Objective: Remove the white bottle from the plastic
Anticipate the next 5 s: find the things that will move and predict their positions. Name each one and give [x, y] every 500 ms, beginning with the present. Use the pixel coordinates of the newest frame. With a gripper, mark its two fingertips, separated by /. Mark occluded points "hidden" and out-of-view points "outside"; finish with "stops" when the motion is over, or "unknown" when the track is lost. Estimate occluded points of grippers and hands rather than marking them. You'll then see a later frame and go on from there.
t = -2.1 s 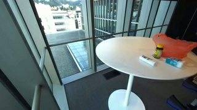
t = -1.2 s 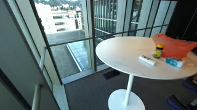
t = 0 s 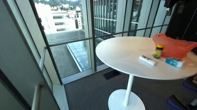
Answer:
orange plastic bag: [174, 46] [174, 46] [174, 46] [174, 46] [174, 46] [174, 46] [174, 47] [174, 47] [174, 47] [176, 47] [179, 48]
gripper: [181, 13]/[169, 16] [180, 16]/[169, 18] [179, 18]/[167, 20] [178, 23]/[167, 25] [181, 31]/[169, 31] [187, 37]/[175, 37] [195, 41]/[183, 41] [196, 41]/[183, 41] [192, 42]/[179, 42] [190, 47]/[178, 47] outside/[187, 48]

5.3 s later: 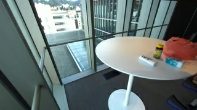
white bottle: hidden hidden hidden hidden hidden hidden hidden hidden [175, 44] [174, 38] [170, 37]
gripper: outside/[192, 47] outside/[190, 47] [194, 47]/[181, 47] [186, 48]/[173, 47] [181, 50]/[169, 49] [180, 52]/[168, 51] [177, 52]/[169, 52] [176, 48]/[168, 47] [177, 44]/[170, 43] [180, 37]/[172, 37] [174, 36]/[167, 36]

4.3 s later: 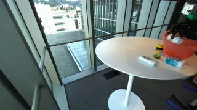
white bottle: [175, 39] [172, 36] [166, 40] [163, 46] [162, 53] [162, 56] [161, 57] stops
gripper: [180, 39]/[172, 39] [177, 36]/[169, 36] [169, 39]/[163, 39] [167, 46]/[162, 47] [165, 53]/[160, 54] [165, 55]/[160, 56] [168, 53]/[159, 55] [177, 46]/[166, 48] [185, 33]/[173, 34] [193, 21]/[182, 22] [195, 19]/[184, 20]

